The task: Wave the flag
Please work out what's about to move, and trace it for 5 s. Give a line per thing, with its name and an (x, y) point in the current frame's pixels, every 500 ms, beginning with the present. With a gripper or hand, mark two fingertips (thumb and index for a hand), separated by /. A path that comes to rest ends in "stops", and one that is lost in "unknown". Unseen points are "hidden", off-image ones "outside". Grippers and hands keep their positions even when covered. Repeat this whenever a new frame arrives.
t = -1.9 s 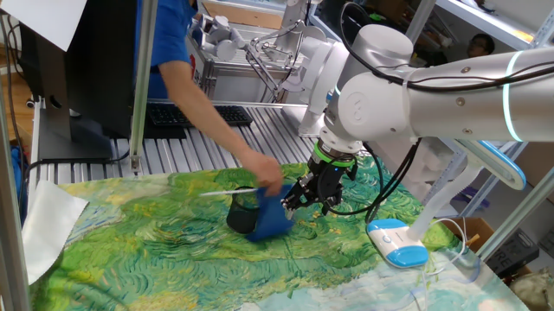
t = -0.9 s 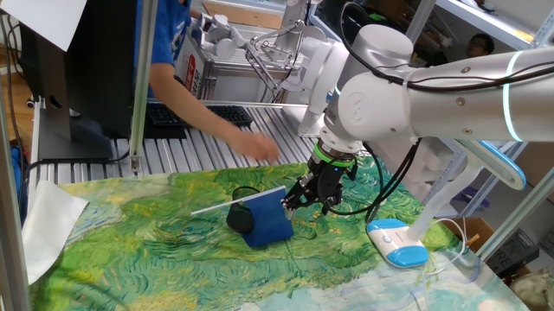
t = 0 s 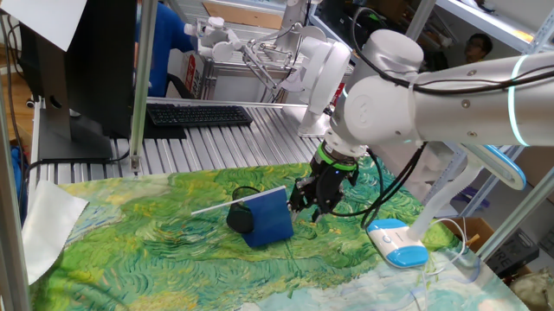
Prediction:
black robot gripper: (289, 218)/(293, 221) (293, 221)/(296, 223) (293, 211)/(295, 213) (291, 201)/(293, 203) (289, 193)/(292, 195) (288, 185)/(290, 187) (287, 183)/(290, 185) (287, 183)/(290, 185) (287, 184)/(289, 186) (284, 188)/(286, 189) (276, 191)/(280, 194)
human hand on the right: (198, 33)/(201, 26) (200, 31)/(204, 25) (202, 36)/(205, 29) (203, 38)/(207, 31) (205, 37)/(209, 30) (206, 36)/(210, 29) (214, 35)/(219, 27) (227, 32)/(233, 24) (237, 31)/(244, 23) (235, 32)/(243, 24) (233, 33)/(240, 26)

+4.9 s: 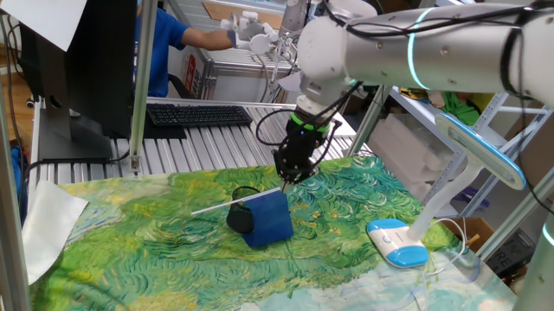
blue flag on white stick: (259, 215) (259, 215) (259, 215) (259, 215) (259, 215) (259, 215) (259, 215) (259, 215) (259, 211) (260, 205) (266, 187)
black robot gripper: (280, 192)/(283, 194) (257, 190)/(269, 195) (238, 189)/(254, 198) (230, 194)/(238, 205) (222, 194)/(232, 204) (218, 197)/(225, 206) (214, 200)/(220, 210) (213, 205)/(217, 212) (214, 203)/(217, 209) (216, 198)/(217, 202) (230, 182)/(233, 185)
human hand on the right: (235, 33)/(242, 25) (225, 35)/(231, 27) (217, 38)/(221, 30) (214, 43)/(218, 35) (208, 46)/(213, 39) (204, 44)/(209, 37) (200, 42)/(205, 35) (198, 42)/(203, 35) (198, 41)/(204, 34) (200, 39)/(205, 32) (210, 34)/(216, 26)

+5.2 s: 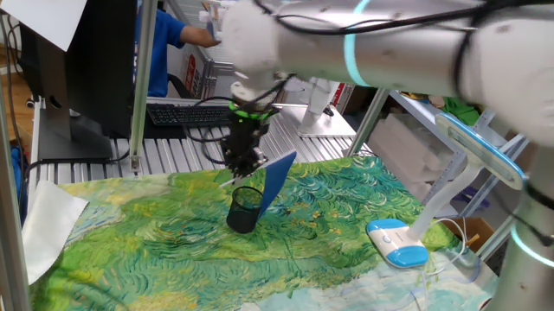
blue flag on white stick: (268, 180) (273, 165) (277, 156) (285, 151) (291, 153) (280, 160) (267, 168) (259, 173) (255, 183) (264, 183) (269, 186)
black robot gripper: (237, 177)/(240, 180) (252, 176)/(255, 178) (271, 174)/(275, 176) (300, 168)/(304, 168) (309, 165)/(313, 165) (298, 171)/(301, 171) (280, 175)/(284, 175) (259, 174)/(262, 175) (230, 177)/(234, 180) (242, 178)/(246, 180) (263, 186)/(266, 187)
human hand on the right: (216, 32)/(221, 24) (227, 28)/(234, 21) (236, 26)/(243, 19) (246, 24)/(254, 18) (248, 25)/(255, 19) (237, 28)/(245, 21) (223, 29)/(229, 20) (213, 29)/(217, 19) (211, 29)/(215, 17) (221, 28)/(228, 16) (228, 30)/(236, 22)

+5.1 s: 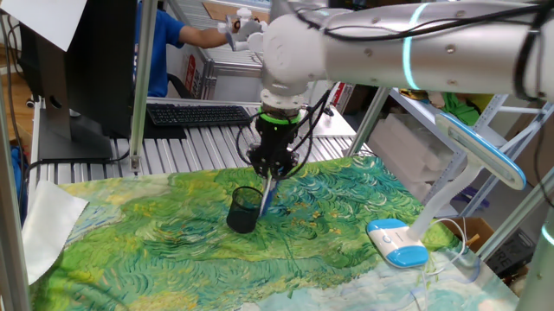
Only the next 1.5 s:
blue flag on white stick: (270, 187) (273, 198) (277, 209) (278, 213)
black robot gripper: (267, 187)/(270, 188) (268, 190)/(279, 191) (270, 192)/(287, 193) (271, 192)/(291, 193)
human hand on the left: outside outside (190, 84)/(194, 92) (208, 95)/(213, 104)
human hand on the right: (229, 30)/(238, 23) (230, 33)/(239, 32) (230, 36)/(241, 41) (231, 39)/(243, 45)

